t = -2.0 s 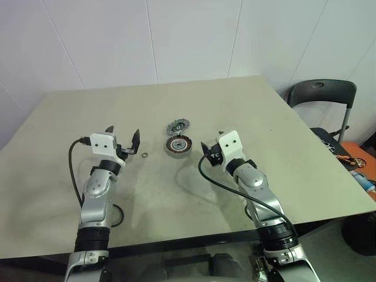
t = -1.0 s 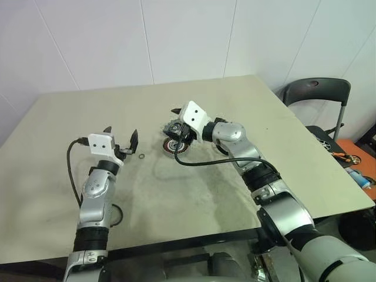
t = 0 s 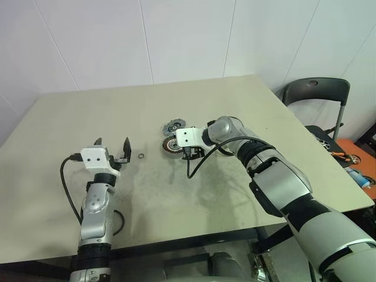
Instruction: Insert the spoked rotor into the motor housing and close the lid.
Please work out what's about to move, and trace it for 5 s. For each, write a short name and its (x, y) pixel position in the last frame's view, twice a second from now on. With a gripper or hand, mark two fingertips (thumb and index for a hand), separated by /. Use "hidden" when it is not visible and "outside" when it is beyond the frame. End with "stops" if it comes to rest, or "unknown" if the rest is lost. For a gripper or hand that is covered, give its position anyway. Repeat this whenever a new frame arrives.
motor housing with copper coils: (175, 147) (174, 147) (174, 147) (172, 146) (170, 147) (175, 152) (184, 163) (183, 173) (183, 176) (187, 176) (189, 176)
round grey motor lid: (175, 127) (173, 127) (174, 127) (165, 127) (156, 132) (168, 148) (177, 164) (173, 175) (172, 175) (175, 175) (177, 175)
left gripper: (100, 137)/(128, 137) (102, 143)/(128, 141) (102, 146)/(128, 143) (103, 145)/(130, 142) (105, 144)/(131, 141) (108, 142)/(134, 140) (113, 142)/(138, 140) (118, 138)/(143, 138) (118, 138)/(143, 138) (110, 129)/(134, 131) (113, 132)/(134, 137)
right gripper: (178, 158)/(172, 138) (178, 159)/(176, 140) (175, 160)/(176, 145) (174, 158)/(175, 147) (175, 157)/(175, 149) (180, 162)/(179, 153) (190, 173)/(187, 162) (185, 184)/(183, 172) (188, 192)/(183, 183) (180, 177)/(180, 170) (177, 176)/(180, 170)

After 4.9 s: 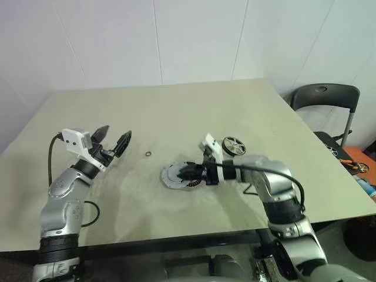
round grey motor lid: (177, 175) (174, 175) (173, 176) (177, 175) (176, 175) (171, 169) (177, 153) (171, 155) (167, 157) stops
left gripper: (109, 125)/(131, 130) (131, 159)/(146, 162) (152, 187)/(160, 187) (162, 182)/(170, 183) (172, 185)/(179, 187) (175, 170)/(180, 172) (182, 149)/(188, 153) (185, 143)/(189, 143) (159, 132)/(169, 133) (142, 139)/(151, 145) (135, 142)/(147, 149)
right gripper: (177, 176)/(180, 170) (180, 176)/(183, 170) (184, 175)/(187, 170) (185, 180)/(188, 174) (187, 181)/(190, 175) (192, 184)/(195, 179) (195, 184)/(198, 179) (197, 184)/(200, 179) (197, 160)/(200, 155) (220, 132)/(223, 126) (209, 141)/(214, 132)
human hand: outside outside outside outside (368, 147)/(364, 147) (349, 145)/(344, 140) (359, 139)/(355, 137) (367, 142)/(363, 140) (364, 140)/(360, 139) (369, 141)/(364, 139) (367, 142)/(362, 139)

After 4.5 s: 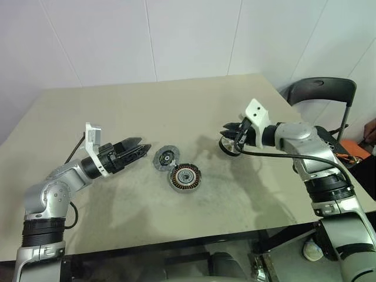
small metal ring: (144, 155) (144, 155) (145, 155) (145, 155) (146, 154) (151, 152) (152, 151) (153, 151) (153, 151) (152, 151) hidden
left gripper: (142, 139)/(151, 145) (135, 142)/(147, 149) (128, 145)/(143, 153) (128, 147)/(145, 157) (131, 147)/(148, 157) (135, 148)/(152, 157) (141, 150)/(157, 157) (144, 150)/(160, 155) (150, 147)/(162, 153) (153, 149)/(159, 153) (154, 150)/(158, 152)
right gripper: (220, 132)/(223, 126) (209, 141)/(214, 132) (197, 149)/(205, 137) (189, 156)/(198, 142) (190, 159)/(199, 144) (190, 164)/(199, 149) (191, 167)/(200, 152) (192, 170)/(200, 156) (192, 172)/(201, 158) stops
human hand: (369, 141)/(364, 139) (367, 142)/(362, 139) (365, 142)/(360, 139) (363, 144)/(358, 142) (362, 145)/(356, 142) (361, 146)/(355, 142) (362, 147)/(356, 143) (363, 149)/(358, 145) (366, 151)/(361, 147) (366, 148)/(361, 145) (364, 153)/(358, 150)

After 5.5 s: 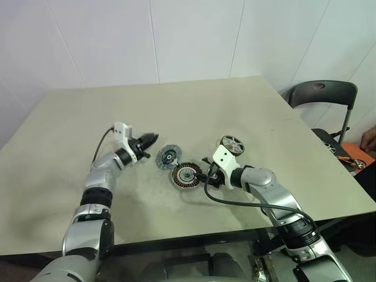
left gripper: (155, 133)/(159, 135) (164, 142)/(167, 145) (173, 151)/(175, 154) (178, 159)/(181, 163) (184, 169)/(187, 173) (189, 170)/(191, 174) (189, 171)/(192, 174) (188, 171)/(191, 175) (190, 171)/(193, 175) (193, 170)/(196, 175) (194, 167)/(197, 176)
right gripper: (193, 173)/(201, 159) (203, 163)/(213, 151) (213, 154)/(224, 143) (220, 153)/(231, 143) (224, 155)/(235, 145) (222, 158)/(234, 149) (219, 161)/(231, 152) (219, 163)/(231, 153) (219, 165)/(230, 154) stops
human hand: (365, 150)/(361, 148) (362, 148)/(358, 146) (360, 147)/(354, 144) (356, 148)/(351, 145) (346, 148)/(340, 146) (331, 147)/(325, 143) (330, 147)/(323, 143) (344, 149)/(337, 145) (346, 149)/(340, 146) (341, 149)/(335, 146) (337, 150)/(331, 146)

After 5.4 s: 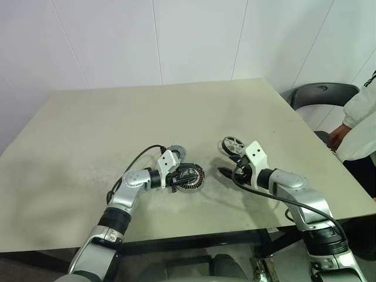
round grey motor lid: (174, 156) (179, 155) (180, 155) (180, 155) (179, 155) (179, 155) (179, 155) (182, 155) stops
small metal ring: (190, 176) (191, 178) (189, 178) (188, 178) (187, 178) (163, 159) (149, 161) (150, 162) (152, 161) hidden hidden
left gripper: (194, 165)/(198, 177) (187, 162)/(193, 176) (170, 156)/(176, 167) (157, 144)/(165, 153) (143, 142)/(151, 151) (145, 142)/(153, 151) (140, 144)/(148, 153) (144, 157)/(153, 166) (147, 153)/(157, 162) (151, 155)/(158, 161) (154, 156)/(158, 160)
right gripper: (217, 168)/(229, 157) (215, 167)/(225, 155) (208, 161)/(218, 150) (196, 154)/(201, 147) (209, 169)/(211, 163) (215, 172)/(217, 166) (215, 169)/(217, 163) (213, 170)/(216, 164) (214, 175)/(217, 169) stops
human hand: (334, 150)/(328, 147) (338, 148)/(332, 144) (342, 134)/(336, 132) (239, 131)/(234, 135) (195, 164)/(188, 168) (169, 157)/(163, 158) (166, 146)/(159, 147) (361, 136)/(349, 137) outside outside outside

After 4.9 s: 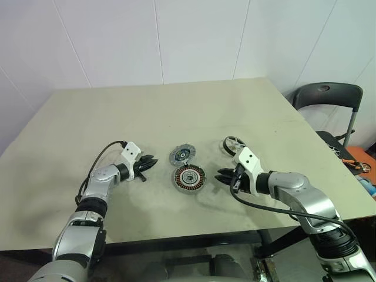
left gripper: (154, 156)/(158, 160) (154, 155)/(158, 159) (158, 151)/(162, 156) (175, 153)/(178, 158) (188, 162)/(190, 168) (193, 168)/(196, 174) (192, 170)/(195, 177) (191, 171)/(194, 177) (190, 170)/(194, 179) (182, 157)/(189, 171) (172, 144)/(179, 156)
right gripper: (214, 177)/(217, 171) (213, 176)/(216, 170) (214, 174)/(217, 168) (219, 168)/(222, 162) (219, 168)/(222, 163) (219, 170)/(222, 164) (220, 170)/(222, 164) (220, 170)/(223, 164) (219, 171)/(222, 165) (217, 171)/(220, 165) (215, 169)/(218, 163)

